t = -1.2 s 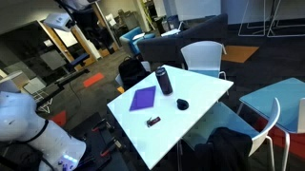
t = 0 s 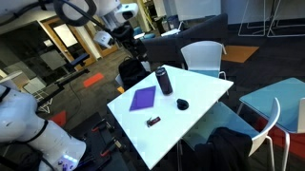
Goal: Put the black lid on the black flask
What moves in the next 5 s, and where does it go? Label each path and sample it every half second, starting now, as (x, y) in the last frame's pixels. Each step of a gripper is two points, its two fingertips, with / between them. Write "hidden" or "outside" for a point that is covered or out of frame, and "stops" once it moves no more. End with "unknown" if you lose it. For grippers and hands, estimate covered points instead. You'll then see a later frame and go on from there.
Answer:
black lid: (183, 104) (183, 104) (183, 104) (183, 104) (183, 104) (183, 104) (183, 104) (183, 104) (182, 100) (178, 89) (173, 78)
gripper: (147, 60)/(136, 56) (162, 79)/(153, 73) (162, 80)/(154, 73) (164, 91)/(162, 82) (171, 97)/(174, 87) (177, 100)/(184, 91) (179, 103)/(187, 94) (182, 103)/(186, 98) (183, 102)/(185, 99) (182, 93)/(184, 91) (177, 78)/(178, 76)

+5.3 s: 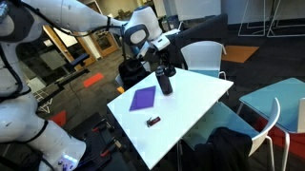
black lid: (170, 71) (162, 66) (158, 64) (157, 64) (157, 64) (158, 66) stops
gripper: (170, 70)/(170, 67) (161, 64)/(162, 61) (158, 62)/(159, 60) (157, 62)/(157, 60) (157, 63)/(157, 62) (158, 64)/(158, 62) (159, 65)/(159, 63) (159, 66)/(159, 64) (159, 65)/(159, 60) (159, 58)/(159, 51) (158, 53)/(157, 45)

